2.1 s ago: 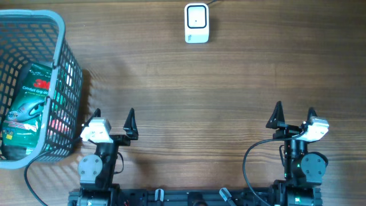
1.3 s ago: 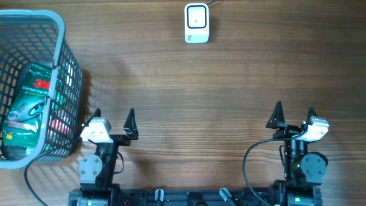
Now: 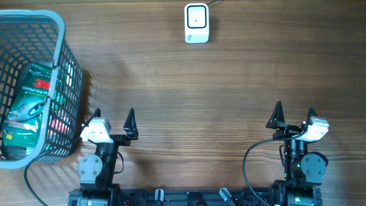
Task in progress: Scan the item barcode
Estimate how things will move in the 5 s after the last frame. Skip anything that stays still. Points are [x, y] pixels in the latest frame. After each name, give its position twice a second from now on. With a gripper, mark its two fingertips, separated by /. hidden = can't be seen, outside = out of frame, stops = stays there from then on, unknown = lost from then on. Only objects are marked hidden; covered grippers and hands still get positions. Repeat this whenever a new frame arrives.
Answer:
small jar with green lid: [58, 100] hidden hidden hidden [58, 100] [58, 100] [50, 91] [23, 57] [161, 70] [209, 96] [204, 106]
robot's left gripper: [101, 109]/[131, 109] [110, 104]/[140, 112] [70, 47]/[111, 47] outside/[8, 34] [29, 108]/[39, 79] [56, 116]/[66, 91] [61, 113]/[68, 100] [3, 60]/[11, 41] [166, 61]/[184, 57] [204, 100]/[216, 92] [177, 93]/[202, 77]

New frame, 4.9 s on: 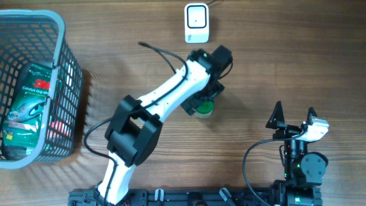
small pink and white packet: [59, 126] [59, 126] [59, 126] [62, 128] [63, 128] [63, 128] [62, 128] [53, 123] [24, 101] [86, 94] [161, 102]
robot's left gripper: [192, 111]/[213, 95] [13, 70]/[27, 26] [21, 140]/[26, 107] [56, 152]/[58, 124] [53, 148]/[55, 120] [11, 114]/[11, 80] [50, 137]/[53, 109] [62, 145]/[65, 123] [30, 114]/[32, 106] [79, 71]/[85, 61] [168, 113]/[178, 107]

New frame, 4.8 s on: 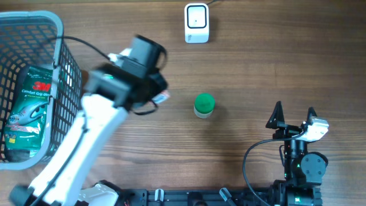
small pink and white packet: [158, 96] [164, 110] [170, 123] stops
green 3M glove package: [31, 109] [31, 109] [31, 109] [31, 109] [31, 109] [31, 109] [31, 108] [31, 106] [24, 95] [39, 72] [115, 77]
robot's left gripper: [148, 89]/[159, 82] [162, 127]/[184, 112] [139, 79]/[166, 59] outside [23, 123]/[13, 94] [47, 119]/[42, 92] [54, 120]/[46, 95] [43, 113]/[33, 88] [27, 94]/[27, 94] outside [123, 76]/[123, 76]

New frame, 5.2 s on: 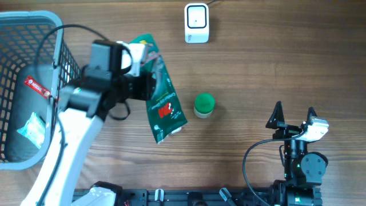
green 3M glove package: [157, 88] [172, 85] [163, 105] stops
light teal packet: [36, 130] [36, 130] [36, 130] [36, 130] [36, 130] [36, 130] [37, 130] [39, 128] [40, 125] stops
robot's left gripper: [153, 80]/[153, 80] [167, 75]/[167, 75] [145, 105]/[158, 93] [78, 72]/[98, 45] outside [24, 129]/[33, 101] [42, 126]/[46, 120] [22, 109]/[22, 109] [20, 125]/[38, 102] [40, 132]/[55, 116] [49, 128]/[51, 126]

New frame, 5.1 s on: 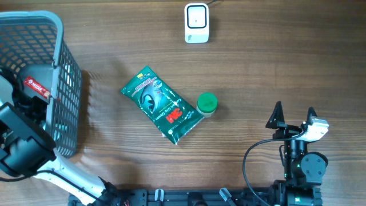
light teal packet: [40, 123] [123, 92] [205, 60] [242, 86] [241, 108] [235, 110] stops
robot's left gripper: [48, 127]/[49, 126] outside [199, 44]/[200, 45] [248, 84]/[248, 84] [242, 105]/[246, 105] [219, 81]/[248, 86] [104, 16]/[148, 10] outside outside/[8, 60] [32, 106]/[45, 81] [44, 99]/[58, 83]

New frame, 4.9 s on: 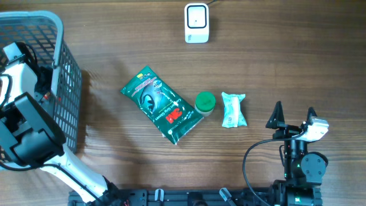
red Nescafe stick sachet: [42, 90] [39, 92] [17, 77] [94, 55] [212, 102] [216, 120] [210, 130] stops
robot's left gripper: [43, 99]/[58, 81] [46, 101]/[46, 101] [4, 77]/[4, 77] [111, 58]/[111, 58] [219, 108]/[219, 108] [214, 123]/[215, 124] [200, 103]/[223, 123] [21, 68]/[54, 41] outside outside/[22, 36] [38, 70]/[62, 59]

